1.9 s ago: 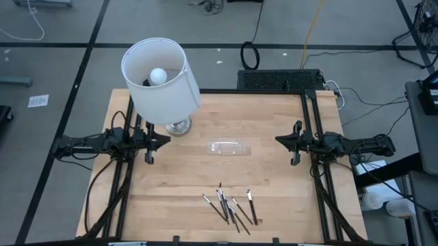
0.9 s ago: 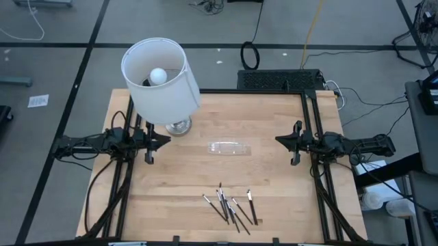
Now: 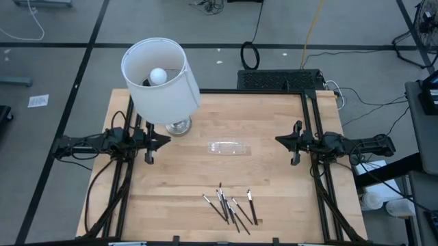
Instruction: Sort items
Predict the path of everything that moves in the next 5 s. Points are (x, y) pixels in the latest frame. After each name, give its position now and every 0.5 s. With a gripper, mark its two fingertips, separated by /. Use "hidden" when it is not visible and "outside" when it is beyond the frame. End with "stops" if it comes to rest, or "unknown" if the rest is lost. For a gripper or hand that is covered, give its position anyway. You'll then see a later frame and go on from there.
robot's right gripper: (275, 140)/(275, 140) (275, 140)/(275, 140) (275, 140)/(275, 140) (275, 139)/(275, 139) (275, 140)/(275, 140) (274, 136)/(274, 136) (268, 163)/(268, 163) (253, 190)/(253, 190) (251, 204)/(253, 198) (251, 202)/(256, 195) (250, 201)/(256, 195)

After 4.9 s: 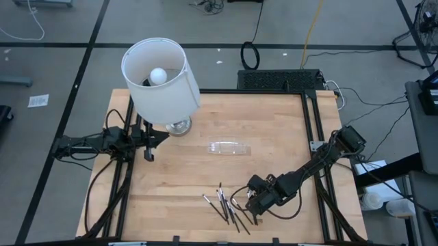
thin dark paintbrush: (253, 207) (253, 207) (253, 207) (255, 207) (259, 205) (259, 204) (251, 184) (242, 154) (246, 134) (240, 137) (238, 135)
robot's right gripper: (250, 201)/(255, 194) (250, 204)/(255, 197) (253, 201)/(259, 194) (257, 197)/(263, 190) (262, 194)/(265, 189) (261, 192)/(261, 192) (245, 181)/(245, 181) (240, 150)/(240, 150) (245, 129)/(245, 129) (241, 130)/(241, 130) (237, 131)/(237, 131)

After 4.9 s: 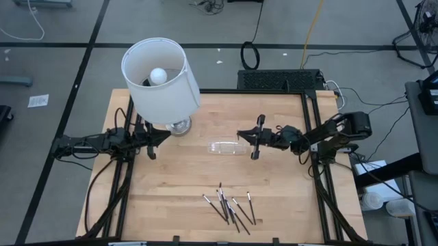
robot's right gripper: (237, 131)/(237, 131) (236, 132)/(236, 132) (236, 132)/(236, 132) (241, 135)/(241, 135) (241, 134)/(241, 134) (237, 132)/(237, 132) (237, 134)/(237, 134) (236, 135)/(237, 133) (236, 136)/(237, 133) (244, 141)/(244, 141) (246, 147)/(246, 147)

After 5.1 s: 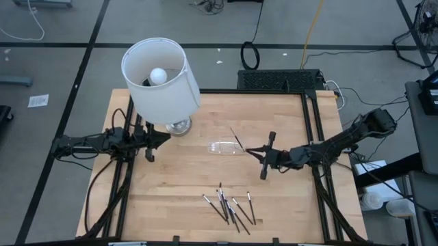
black paintbrush with silver ferrule: (251, 208) (251, 208) (251, 208) (251, 208) (251, 208) (251, 208) (252, 207) (256, 204) (260, 201) hidden hidden
robot's left gripper: (171, 134)/(171, 137) (171, 140)/(171, 141) (169, 142)/(169, 143) (169, 141)/(169, 141) (169, 140)/(169, 142) (169, 140)/(169, 142) (170, 141)/(170, 143) stops
robot's right gripper: (245, 150)/(245, 149) (246, 157)/(246, 157) (242, 189)/(242, 189) (247, 200)/(247, 200) (251, 205)/(251, 204) (249, 204)/(254, 198) (248, 203)/(254, 196) (250, 199)/(255, 193) (252, 195)/(254, 192) (250, 193)/(250, 193) (229, 188)/(229, 188)

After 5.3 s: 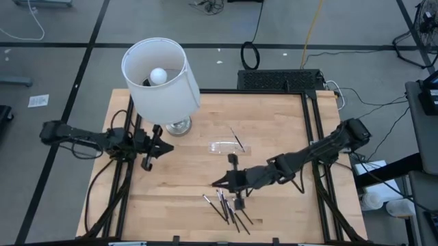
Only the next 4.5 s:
black paintbrush with silver ferrule: (222, 187) (222, 166) (226, 166) (225, 191) (227, 196) (229, 200) stops
robot's left gripper: (175, 147)/(175, 149) (198, 158)/(198, 160) (213, 155)/(211, 167) (217, 157)/(217, 169) (207, 169)/(205, 180) (205, 172)/(203, 183) stops
robot's right gripper: (213, 184)/(213, 184) (219, 165)/(219, 165) (224, 163)/(224, 162) (223, 165)/(223, 165) (238, 175)/(238, 175) (244, 208)/(244, 208) (237, 208)/(238, 201) (238, 213)/(240, 203) (244, 203)/(246, 197) (254, 196)/(254, 192)

